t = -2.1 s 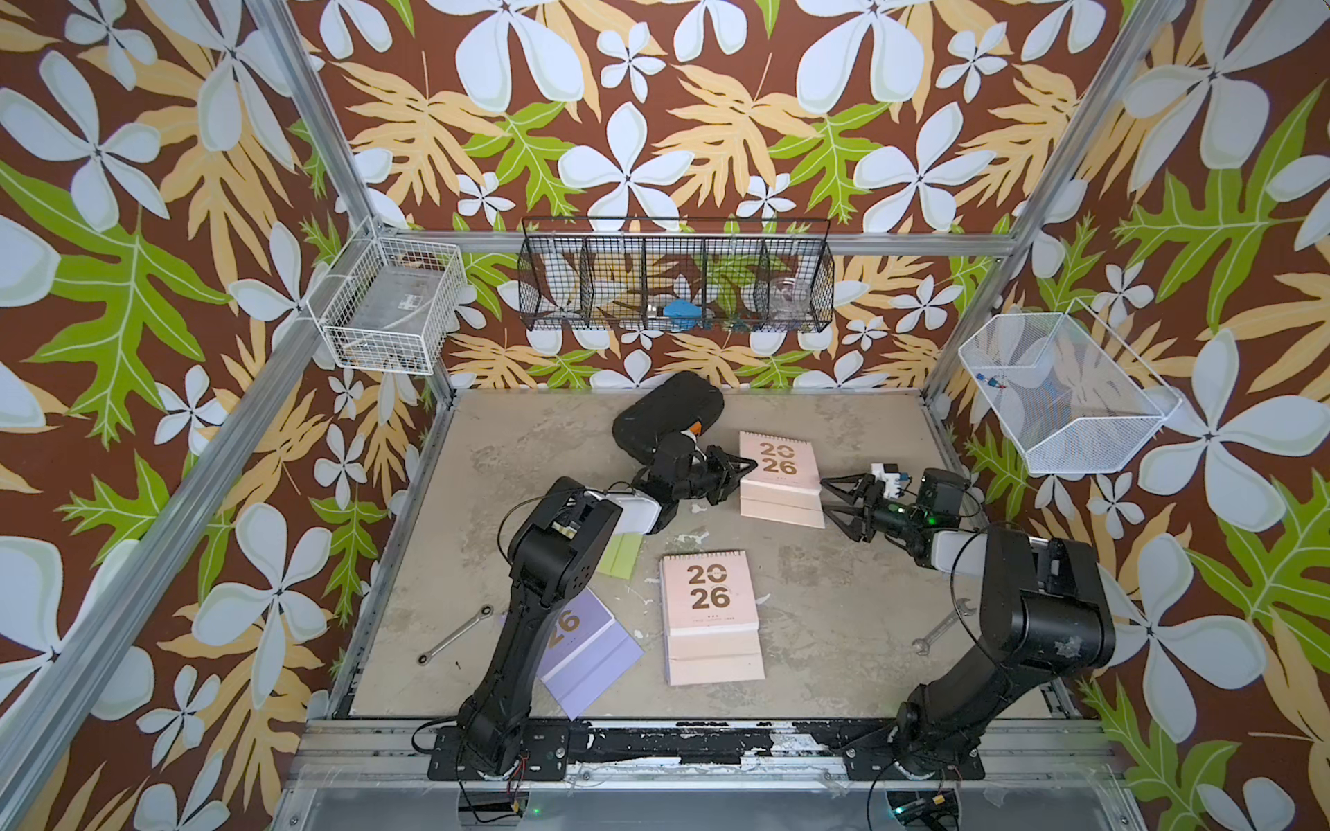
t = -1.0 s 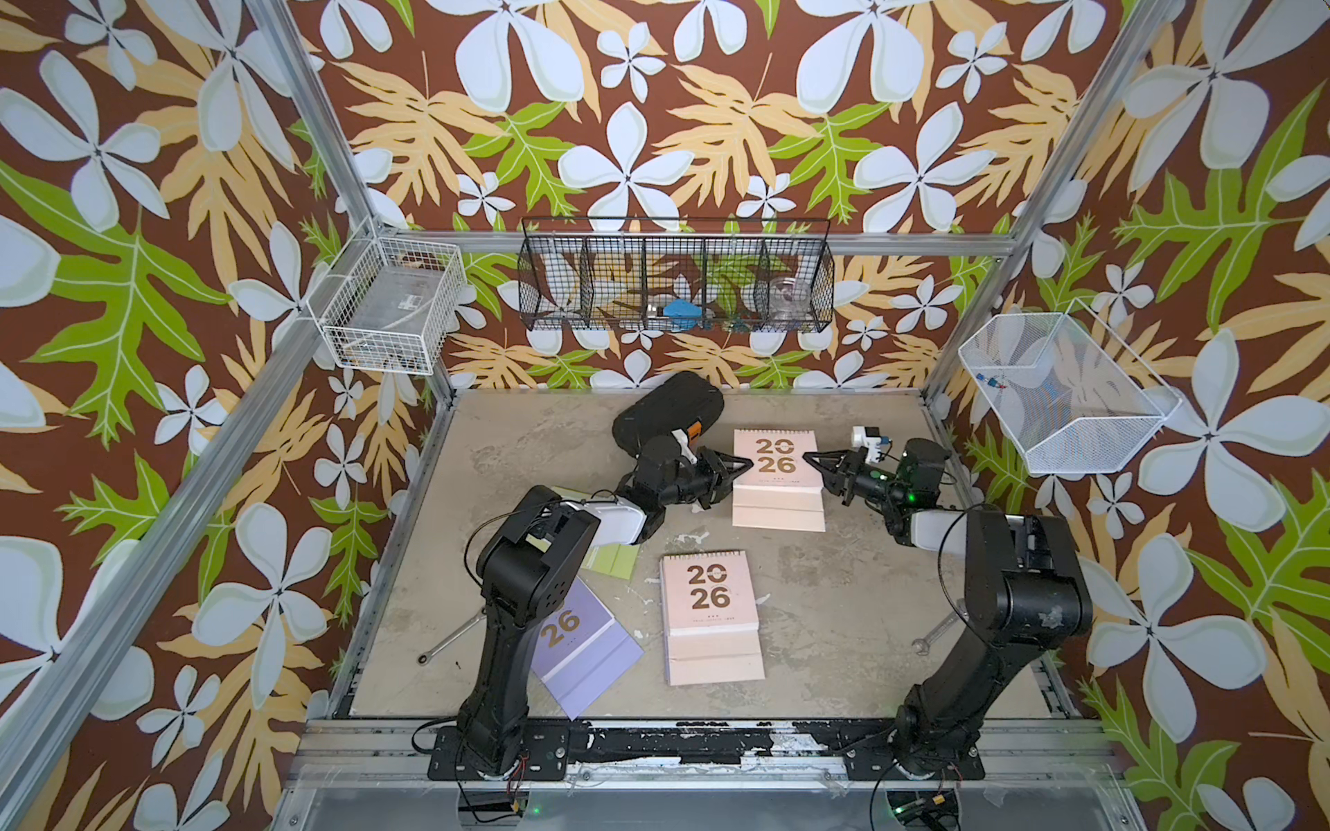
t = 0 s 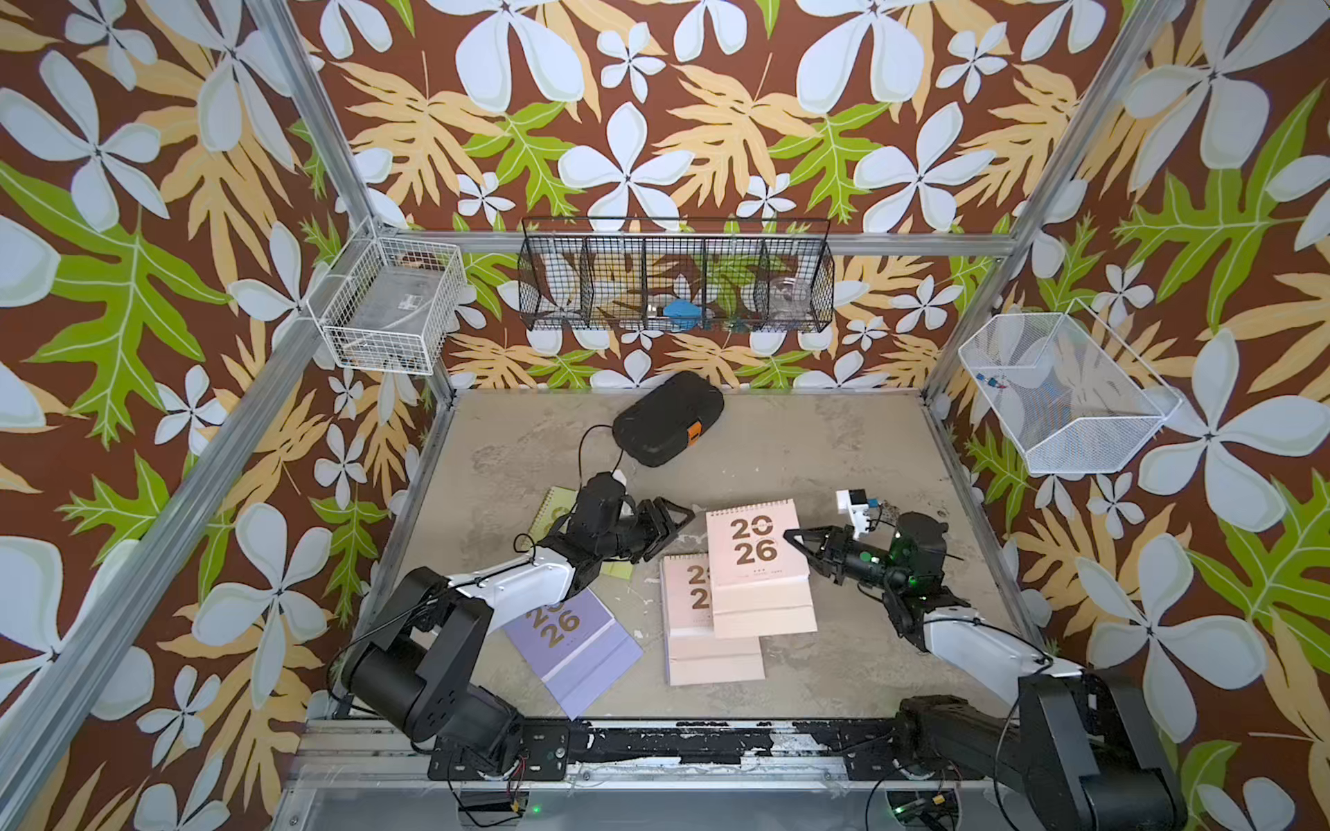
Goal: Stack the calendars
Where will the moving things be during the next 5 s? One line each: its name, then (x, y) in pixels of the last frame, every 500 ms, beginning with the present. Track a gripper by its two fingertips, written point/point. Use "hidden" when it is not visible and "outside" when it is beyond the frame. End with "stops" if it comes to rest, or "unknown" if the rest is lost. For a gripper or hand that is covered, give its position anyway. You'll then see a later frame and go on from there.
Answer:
pink 2026 calendar: (758, 567) (737, 586) (719, 601) (716, 605) (714, 608) stops
robot's left gripper: (676, 532)/(692, 514) (643, 575)/(662, 557) (644, 582)/(660, 562) (644, 586)/(660, 566) (645, 584)/(661, 564) (646, 583)/(662, 562) (647, 581)/(662, 560) (646, 577)/(663, 555) (633, 569)/(652, 546) stops
robot's right gripper: (785, 534)/(786, 537) (752, 563)/(753, 565) (742, 569)/(743, 572) (738, 573)/(739, 576) (738, 575)/(740, 579) (739, 575)/(743, 582) (736, 572)/(747, 584) (737, 567)/(755, 581) (738, 568)/(765, 585) (728, 589)/(763, 607) (718, 593)/(754, 610)

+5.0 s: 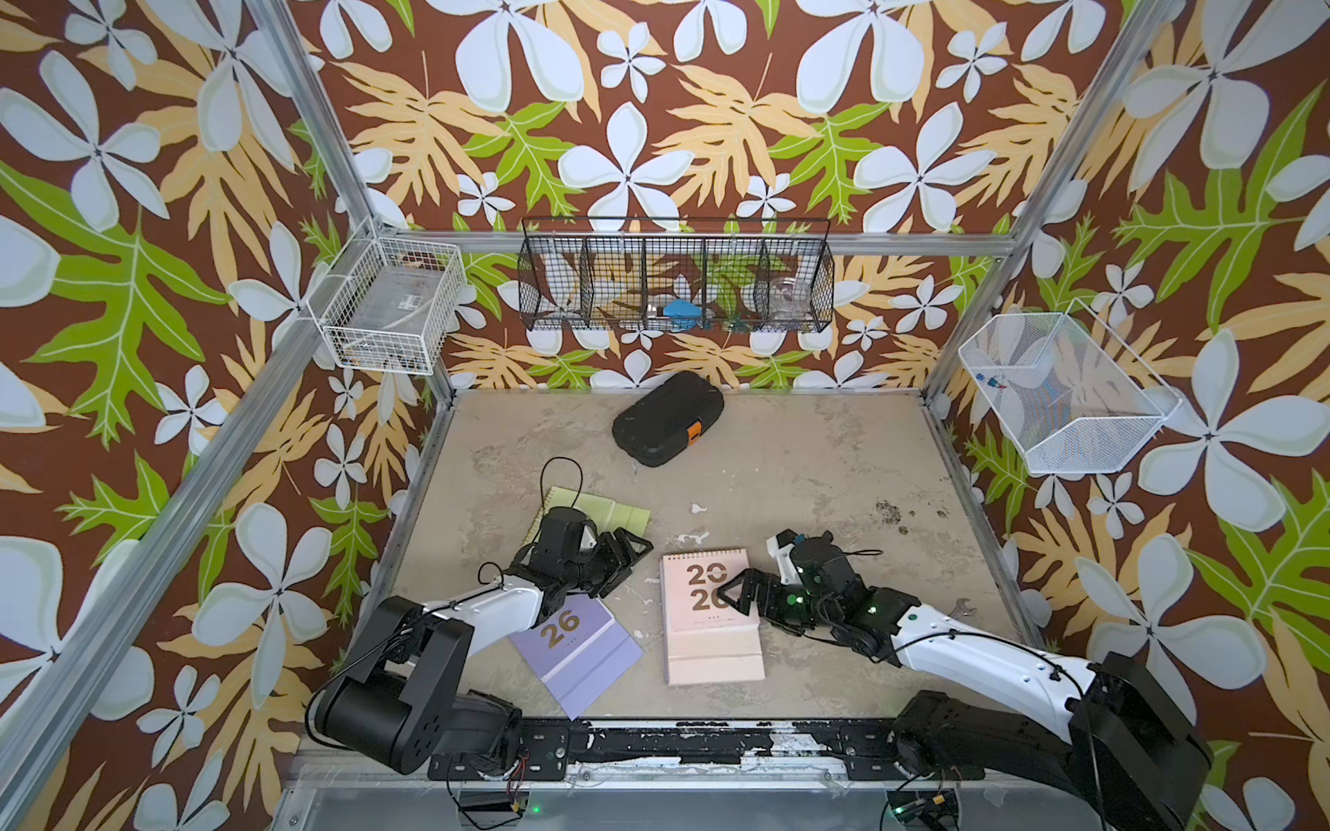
robot's left gripper: (630, 569)/(650, 546) (581, 544)/(603, 520) (543, 556)/(568, 527) (522, 518)/(553, 495) (513, 502)/(546, 489) (520, 519)/(551, 506) (526, 517)/(552, 503) (520, 520)/(542, 502) stops
robot's right gripper: (718, 593)/(754, 610) (715, 556)/(757, 566) (658, 501)/(697, 499) (632, 496)/(669, 503) (619, 508)/(655, 523) (615, 517)/(648, 537) (605, 499)/(625, 520) (611, 512)/(626, 525) (620, 517)/(643, 534) (607, 515)/(624, 531) (604, 509)/(614, 521)

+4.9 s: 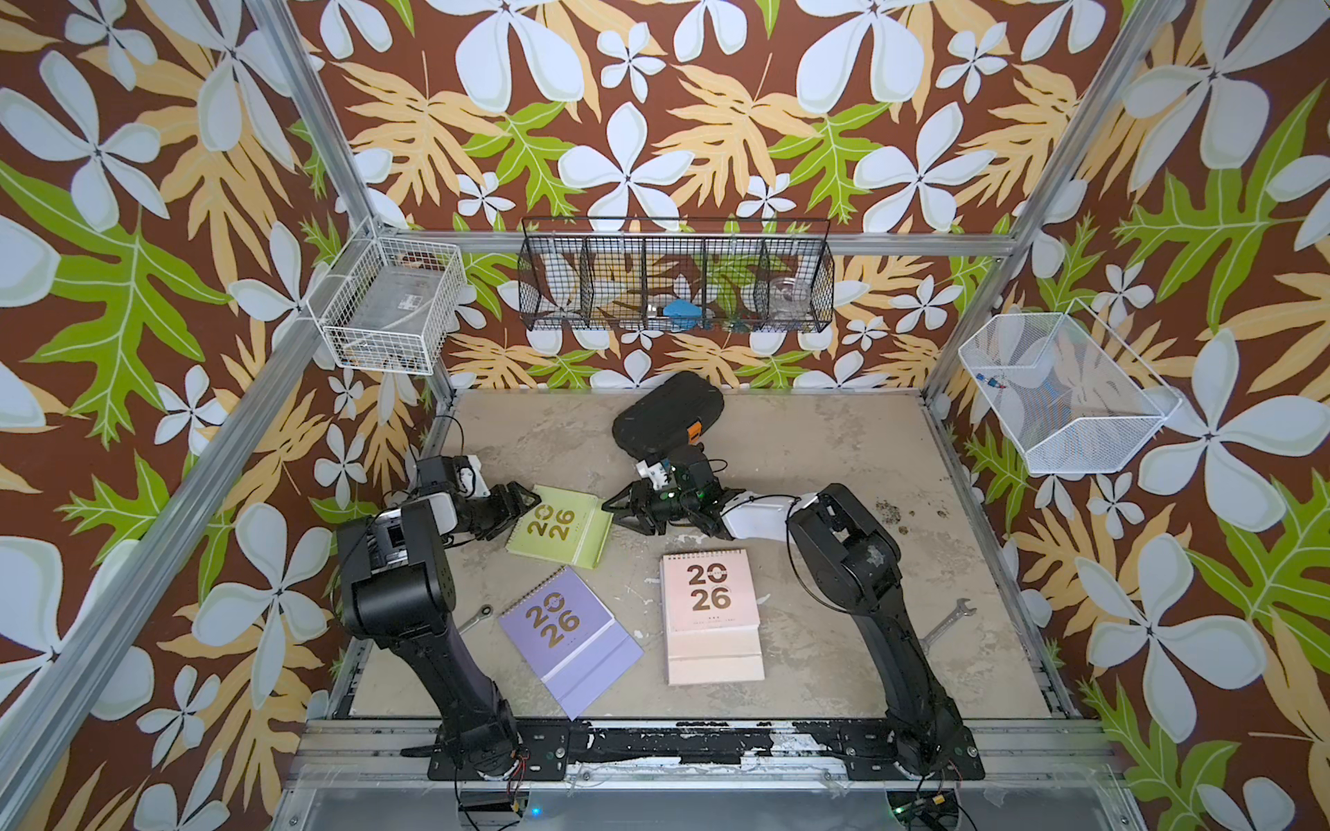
green 2026 calendar: (561, 528) (569, 528) (572, 524) (578, 516) (579, 512) (582, 507) (576, 497) (582, 486) (619, 496) (670, 502) (702, 505)
robot's left gripper: (519, 518)/(541, 500) (523, 519)/(543, 501) (508, 526)/(527, 496) (526, 549)/(532, 513) (542, 553)/(541, 520) (554, 532)/(550, 514) (553, 515)/(551, 510) (550, 490)/(549, 485) (590, 500)/(590, 496) (640, 502)/(641, 498) (669, 500)/(670, 495)
robot's right gripper: (602, 508)/(612, 520) (612, 520)/(620, 527) (616, 516)/(618, 518) (618, 512)/(619, 514) (616, 507)/(617, 509) (618, 505)/(619, 507) (618, 503)/(620, 505) (635, 488)/(648, 509) (700, 454)/(716, 469) (722, 446)/(735, 461) (720, 453)/(727, 465)

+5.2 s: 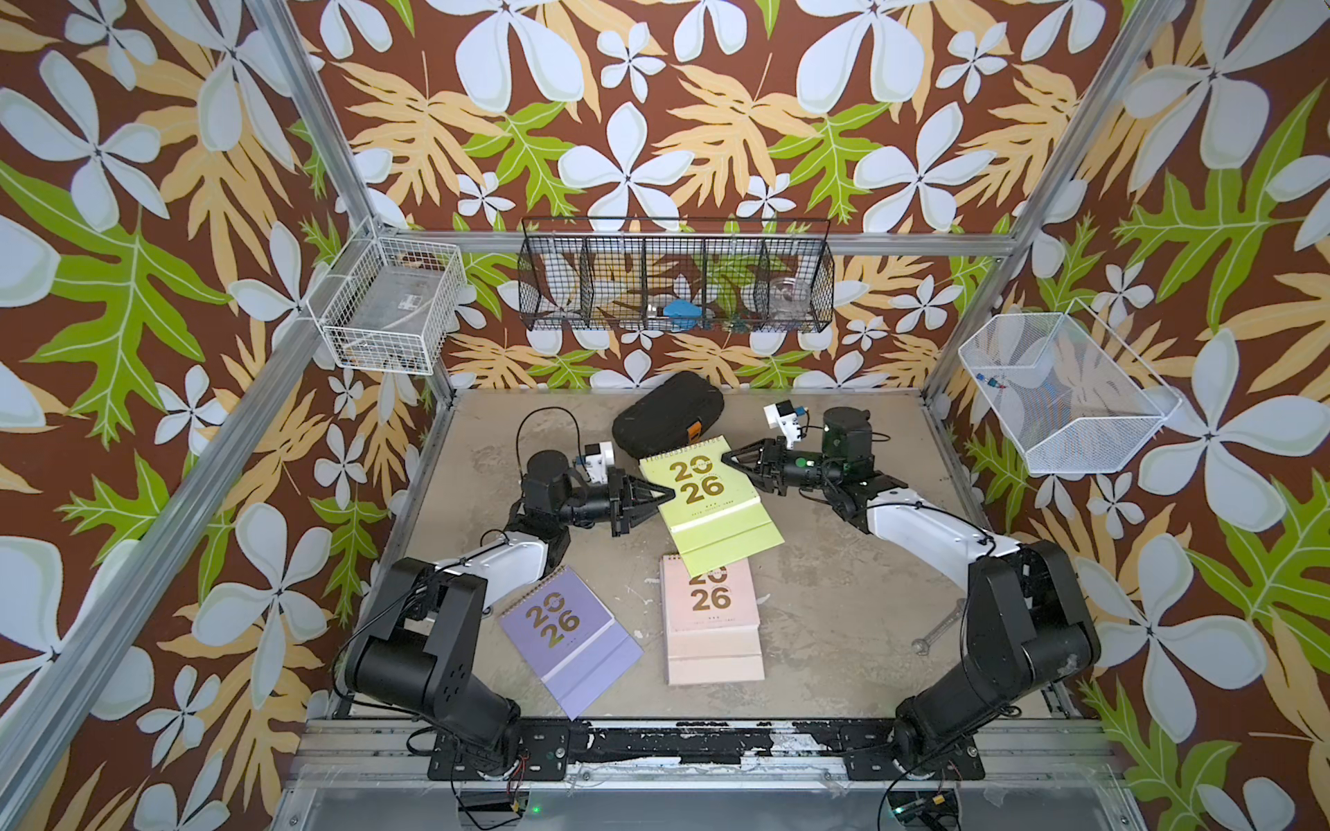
green 2026 calendar: (711, 505) (719, 526) (724, 567) (721, 593) (717, 597) (715, 603) stops
robot's left gripper: (673, 498)/(673, 494) (671, 510)/(673, 489) (655, 531)/(664, 509) (644, 564)/(655, 539) (648, 565)/(656, 539) (653, 565)/(661, 539) (658, 567)/(666, 540) stops
robot's right gripper: (723, 458)/(726, 464) (737, 476)/(738, 479) (761, 525)/(762, 528) (749, 549)/(751, 551) (744, 555)/(745, 558) (741, 559)/(743, 561) (741, 564)/(743, 567) (740, 565)/(742, 567) (740, 564)/(744, 569) (739, 563)/(746, 571) (730, 567)/(744, 576)

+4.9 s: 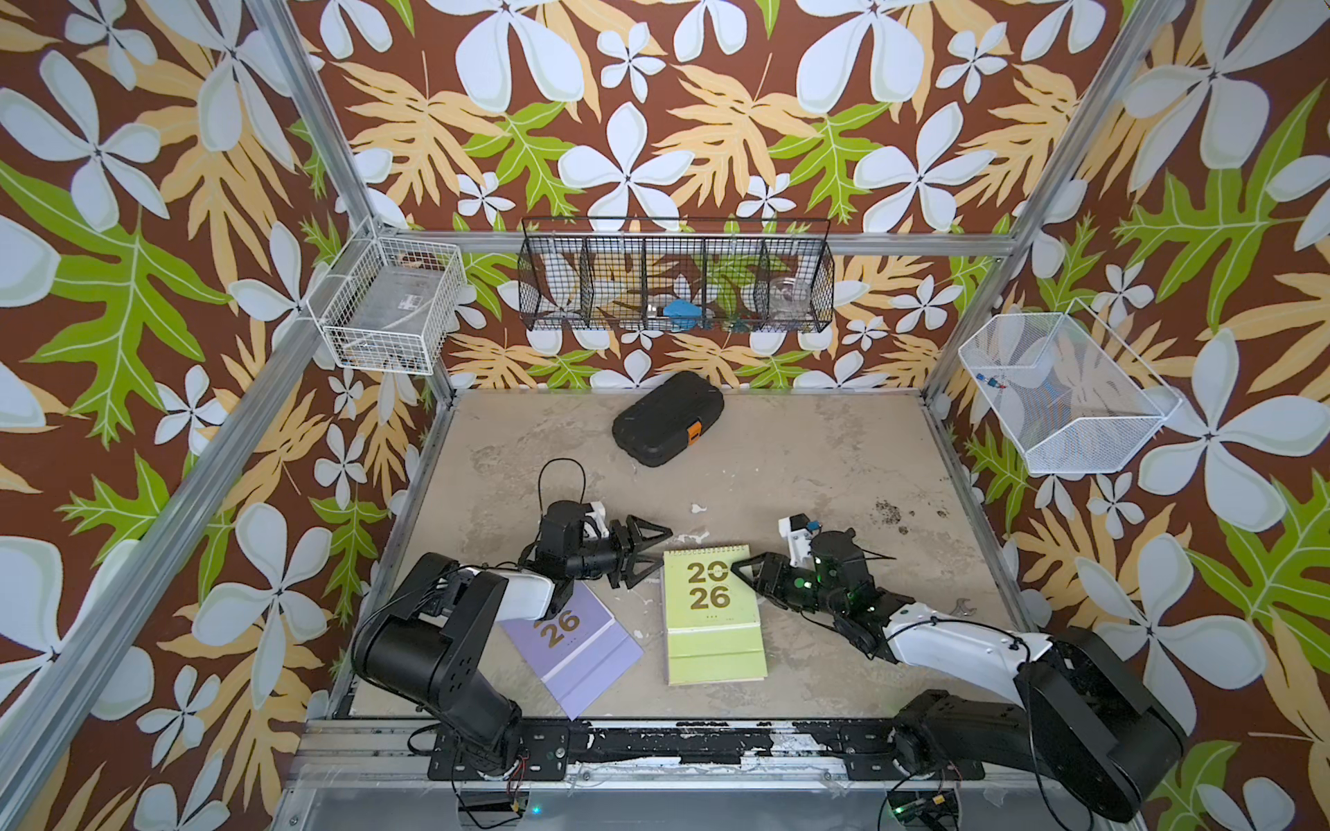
robot's left gripper: (663, 560)/(671, 533) (662, 562)/(670, 535) (656, 545)/(669, 518) (577, 565)/(602, 532) (523, 608)/(549, 565) (519, 639)/(541, 591) (516, 652)/(539, 602) (527, 647)/(546, 598) stops
robot's right gripper: (732, 567)/(745, 576) (728, 562)/(748, 573) (731, 543)/(762, 554) (688, 505)/(726, 509) (603, 523)/(639, 520) (576, 565)/(612, 558) (573, 589)/(608, 582) (568, 598)/(602, 592) (569, 591)/(596, 590) (566, 571)/(580, 572) (563, 565)/(574, 568)

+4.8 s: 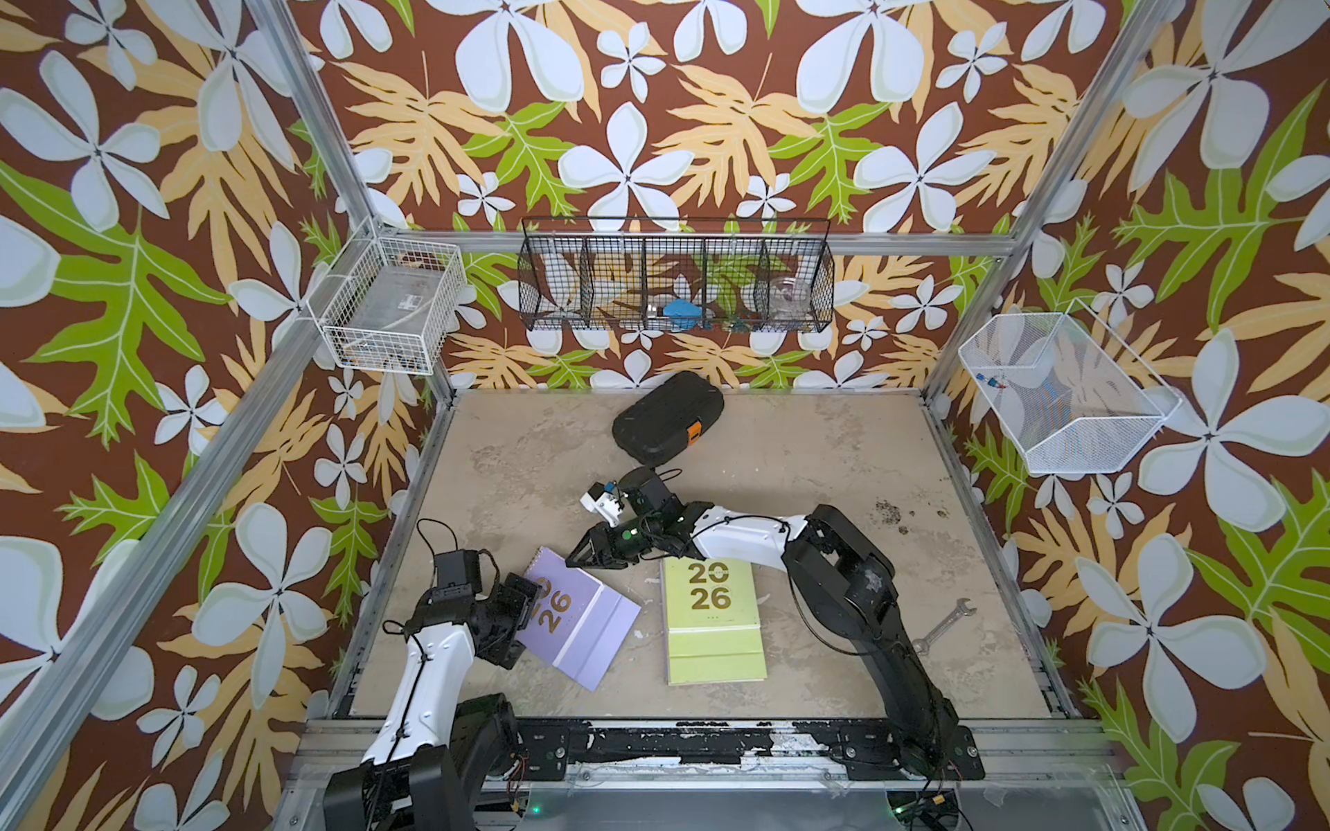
purple 2026 calendar: (569, 617) (574, 614) (577, 606) (597, 582) (665, 551) (717, 580) (720, 591) (717, 600) stops
robot's left gripper: (529, 643)/(546, 594) (536, 636)/(551, 586) (539, 622)/(551, 573) (541, 610)/(552, 562) (546, 577)/(561, 536) (601, 567)/(617, 534) (634, 581)/(648, 549) (650, 585)/(664, 552) (658, 589)/(671, 556) stops
robot's right gripper: (564, 568)/(576, 569) (562, 581)/(573, 587) (563, 574)/(571, 576) (584, 558)/(589, 559) (666, 523)/(670, 524) (724, 550)/(727, 553) (735, 570)/(737, 573) (726, 573)/(728, 576) stops

